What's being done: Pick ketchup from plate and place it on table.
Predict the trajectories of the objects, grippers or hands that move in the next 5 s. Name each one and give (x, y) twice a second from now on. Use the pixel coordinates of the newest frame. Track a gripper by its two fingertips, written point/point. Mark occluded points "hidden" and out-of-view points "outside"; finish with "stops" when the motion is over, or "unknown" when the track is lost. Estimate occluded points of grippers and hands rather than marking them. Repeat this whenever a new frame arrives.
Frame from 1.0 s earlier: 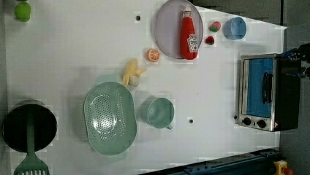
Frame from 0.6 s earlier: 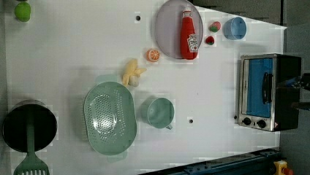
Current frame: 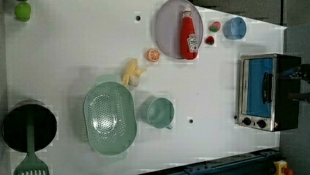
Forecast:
red ketchup bottle: (188, 36) (188, 36) (188, 36) (188, 36) (188, 36) (190, 35) (193, 35) (196, 35) (204, 39) (253, 45) (255, 62)
black robot gripper: (276, 76)/(288, 96) (247, 65)/(261, 81) (226, 56)/(242, 68) (209, 53)/(225, 59) (197, 46)/(213, 51) (192, 40)/(202, 43) (194, 39)/(203, 43) (197, 37)/(204, 42) (204, 38)/(211, 44) (258, 45)/(263, 53) (260, 63)/(265, 72)

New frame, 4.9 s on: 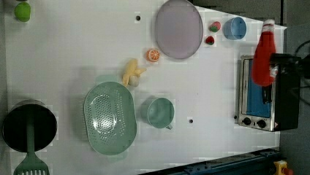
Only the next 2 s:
red ketchup bottle: (264, 57) (226, 81) (202, 92) (202, 87) (202, 87)
black robot gripper: (270, 58)/(275, 68) (227, 81)/(233, 88) (200, 91)/(207, 96) (212, 79)/(223, 85) (253, 58)/(258, 68)

